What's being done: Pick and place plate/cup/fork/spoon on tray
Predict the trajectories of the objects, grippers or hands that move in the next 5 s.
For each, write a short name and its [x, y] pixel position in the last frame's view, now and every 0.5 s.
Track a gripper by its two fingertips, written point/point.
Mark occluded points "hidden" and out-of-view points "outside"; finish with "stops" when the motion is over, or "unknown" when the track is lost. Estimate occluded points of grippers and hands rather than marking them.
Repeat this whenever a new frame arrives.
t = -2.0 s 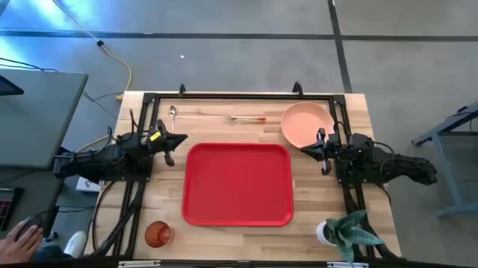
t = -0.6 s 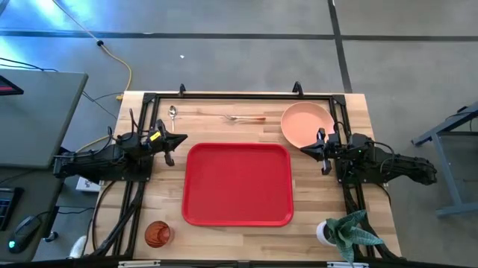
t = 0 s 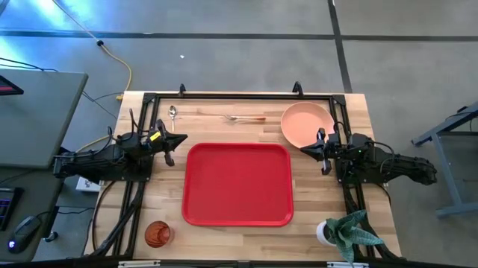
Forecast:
robot's left gripper: [187, 136]/[187, 136] [187, 136]/[187, 136] [187, 136]/[187, 136] [186, 132]/[186, 132] [183, 127]/[183, 127] [191, 112]/[194, 116] [238, 106]/[242, 111] [262, 102]/[266, 107] [282, 102]/[286, 107] [286, 109]/[290, 114] [285, 116]/[289, 121]
robot's right gripper: [301, 149]/[301, 149] [301, 149]/[301, 149] [301, 149]/[301, 149] [301, 149]/[301, 149] [307, 132]/[307, 132] [306, 123]/[306, 123] [302, 128]/[302, 128] stops

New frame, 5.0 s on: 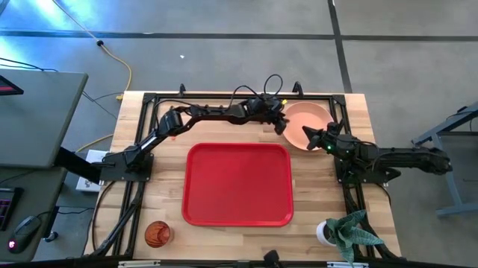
red plastic tray: [238, 184] [238, 184] [238, 184] [238, 184] [238, 184] [238, 184] [238, 184] [236, 189] [234, 199] stops
robot's left gripper: [285, 116]/[289, 121] [280, 117]/[283, 123] [261, 126]/[265, 134] [256, 121]/[259, 127] [258, 127]/[259, 134] [259, 127]/[261, 134] [254, 127]/[256, 134] [241, 134]/[242, 139] [214, 152]/[214, 155] [173, 195]/[173, 198] [162, 211]/[161, 220]
robot's right gripper: [303, 127]/[303, 127] [301, 120]/[301, 120] [302, 111]/[302, 111] [314, 121]/[319, 120] [314, 125]/[319, 125] [313, 135]/[318, 135] [291, 141]/[296, 140] [285, 140]/[289, 138] [285, 133]/[289, 131] [278, 145]/[282, 142] [276, 138]/[280, 135]

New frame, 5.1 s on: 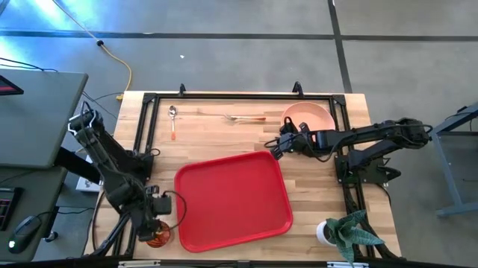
translucent red cup: [158, 234] [165, 220] [171, 206] [178, 192] [189, 178] [196, 172] [200, 165] [202, 170] [212, 182] stops
robot's left gripper: [159, 215]/[159, 225] [161, 217]/[160, 226] [162, 207]/[162, 208] [183, 178]/[183, 178] [191, 168]/[191, 168] [196, 161]/[196, 161] [199, 147]/[199, 149] [201, 151]/[201, 151] [199, 162]/[199, 162] [190, 174]/[190, 176] [191, 166]/[191, 167]
robot's right gripper: [276, 138]/[279, 135] [274, 138]/[278, 135] [274, 137]/[278, 134] [280, 138]/[284, 135] [285, 139]/[289, 136] [290, 141]/[295, 139] [294, 137]/[299, 135] [295, 136]/[299, 133] [293, 138]/[298, 136] stops

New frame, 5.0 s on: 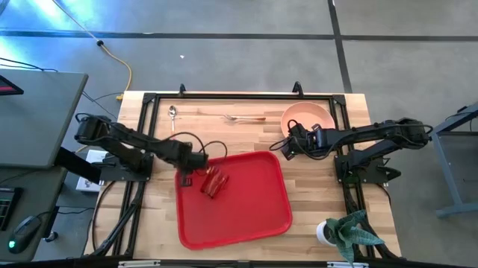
translucent red cup: [214, 182] [213, 174] [208, 171] [205, 170] [202, 169] [200, 168] [199, 168] [196, 169] [200, 157] hidden [203, 165]
robot's left gripper: [191, 166]/[191, 167] [202, 151]/[202, 151] [223, 144]/[222, 149] [217, 151]/[214, 158] [208, 155]/[206, 161] [209, 157]/[208, 160] [208, 157]/[206, 163] [203, 160]/[201, 164] [201, 158]/[201, 158] [206, 163]/[206, 163] [209, 172]/[209, 173]
robot's right gripper: [293, 140]/[297, 137] [291, 143]/[295, 141] [290, 147]/[294, 144] [288, 146]/[292, 143] [289, 148]/[293, 145] [289, 150]/[292, 147] [289, 150]/[292, 147] [289, 150]/[292, 146] [289, 150]/[292, 147] [287, 150]/[290, 147] [278, 145]/[282, 142]

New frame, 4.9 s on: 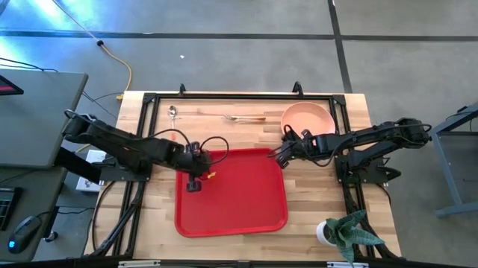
round peach plate: [308, 126] [308, 126] [308, 126] [308, 126] [308, 126] [308, 126] [308, 126] [312, 126] [303, 126] [297, 125] [290, 125]
robot's left gripper: [206, 170]/[206, 170] [207, 173]/[208, 177] [208, 149]/[211, 158] [227, 128]/[230, 137] [237, 122]/[240, 132] [230, 113]/[234, 122] stops
robot's right gripper: [281, 148]/[284, 145] [276, 145]/[280, 142] [288, 142]/[292, 140] [318, 129]/[323, 128] [329, 132]/[334, 132] [332, 131]/[336, 133] [331, 136]/[335, 137] [329, 141]/[333, 142] [324, 136]/[328, 137] [323, 138]/[324, 138] [319, 126]/[319, 126]

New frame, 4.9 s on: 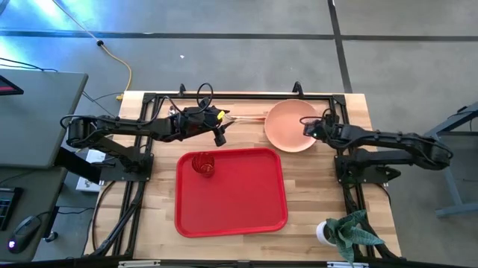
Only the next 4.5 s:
round peach plate: [293, 125] [281, 126] [268, 134] [258, 161] [250, 179] [245, 185] [243, 188] [242, 189] [241, 189] [235, 194]
robot's left gripper: [230, 112]/[234, 121] [234, 110]/[238, 119] [236, 107]/[240, 116] [231, 105]/[235, 115] [228, 101]/[233, 110] [228, 101]/[233, 111] [228, 102]/[233, 111] [225, 101]/[231, 110] [217, 101]/[223, 109] [212, 100]/[219, 108]
robot's right gripper: [318, 128]/[318, 128] [312, 118]/[312, 118] [296, 122]/[296, 122] [280, 148]/[280, 148] [272, 163]/[272, 163] [264, 169]/[264, 169] [265, 171]/[265, 171] [263, 170]/[267, 168] [264, 175]/[268, 172] [258, 188]/[261, 185]

